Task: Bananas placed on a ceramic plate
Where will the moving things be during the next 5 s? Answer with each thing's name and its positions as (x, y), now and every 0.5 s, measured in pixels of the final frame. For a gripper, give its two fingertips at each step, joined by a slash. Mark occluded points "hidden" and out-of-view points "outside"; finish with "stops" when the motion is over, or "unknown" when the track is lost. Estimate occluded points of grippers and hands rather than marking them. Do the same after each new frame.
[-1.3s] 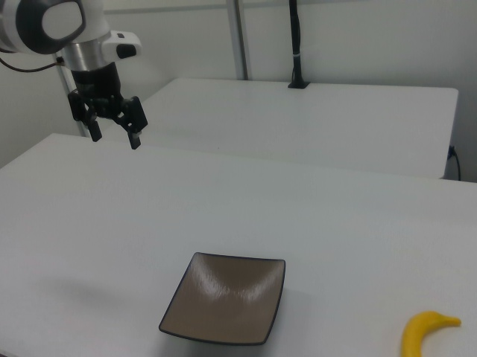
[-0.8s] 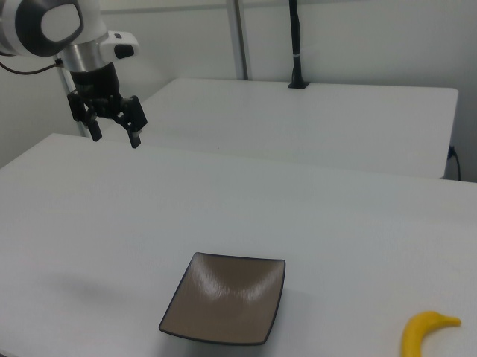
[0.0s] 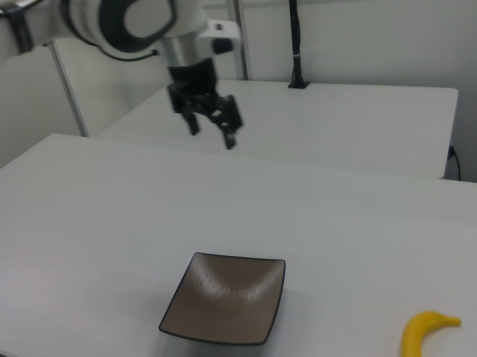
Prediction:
yellow banana: (418, 336) (418, 336) (418, 336) (418, 336) (418, 336) (418, 336) (415, 333) (406, 323) (398, 313) (345, 304) (280, 294)
black two-finger gripper: (195, 134)/(231, 148) (275, 191)/(317, 214) (346, 245)/(394, 276) (383, 286)/(431, 319) (409, 318)/(457, 352) (392, 311)/(437, 341) (389, 311)/(428, 336) (386, 306)/(416, 325) (384, 301)/(405, 313) (335, 293)/(352, 304) (274, 286)/(289, 294)

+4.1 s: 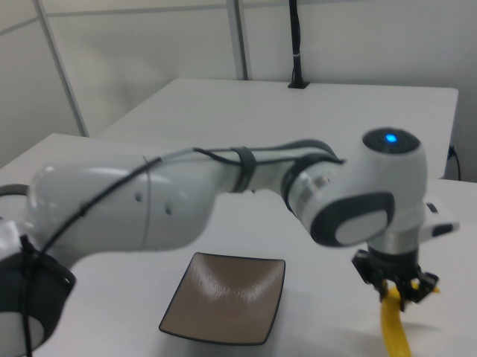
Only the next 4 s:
yellow banana: (396, 311) (331, 302) (267, 293) (208, 285) (211, 291) (214, 298) (213, 302) (218, 301) (218, 301)
black two-finger gripper: (383, 300)/(402, 311) (322, 292)/(339, 302) (261, 284)/(276, 293) (206, 277)/(219, 285) (209, 282)/(222, 291) (213, 288)/(226, 297) (207, 281)/(234, 297) (196, 235)/(228, 248) (137, 167)/(171, 178)

